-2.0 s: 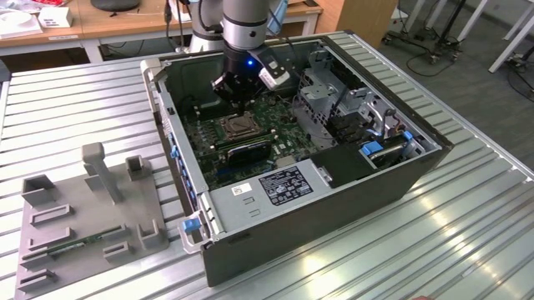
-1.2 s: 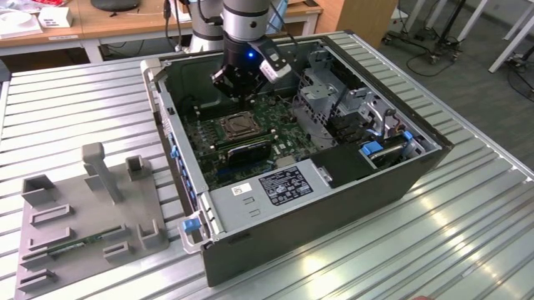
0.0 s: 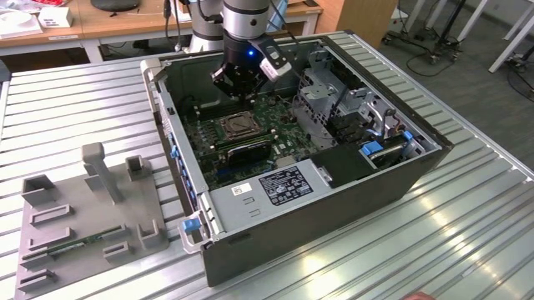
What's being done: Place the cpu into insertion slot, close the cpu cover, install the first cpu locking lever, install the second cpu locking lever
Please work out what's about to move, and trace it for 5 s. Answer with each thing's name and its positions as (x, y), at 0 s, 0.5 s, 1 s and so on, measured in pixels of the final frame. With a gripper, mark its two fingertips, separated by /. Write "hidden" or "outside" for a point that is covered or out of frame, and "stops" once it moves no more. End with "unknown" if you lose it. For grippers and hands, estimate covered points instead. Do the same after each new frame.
gripper: (242, 108)/(241, 108) (242, 109)/(242, 109) (243, 110)/(243, 110) (243, 111)/(243, 111) (244, 113)/(244, 113) (245, 114)/(245, 114) (246, 115)/(246, 115) (246, 115)/(246, 116) (246, 116)/(246, 116) (246, 118)/(245, 118) (243, 121)/(243, 121)

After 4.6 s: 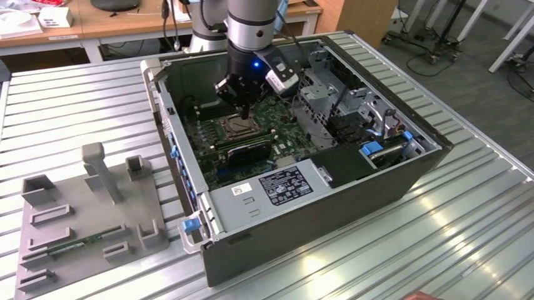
gripper: (245, 118)/(245, 118) (243, 121)/(243, 121) (242, 124)/(242, 124) (240, 125)/(240, 125) stops

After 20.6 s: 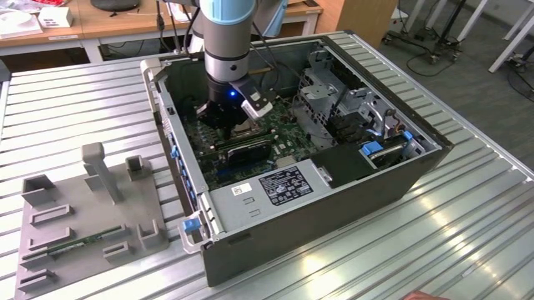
gripper: (228, 138)/(228, 138) (228, 138)/(228, 138) (228, 138)/(228, 138) (228, 138)/(228, 138) (228, 138)/(228, 138) (228, 135)/(228, 135) (228, 135)/(228, 135) (228, 131)/(228, 131) (228, 125)/(228, 125) stops

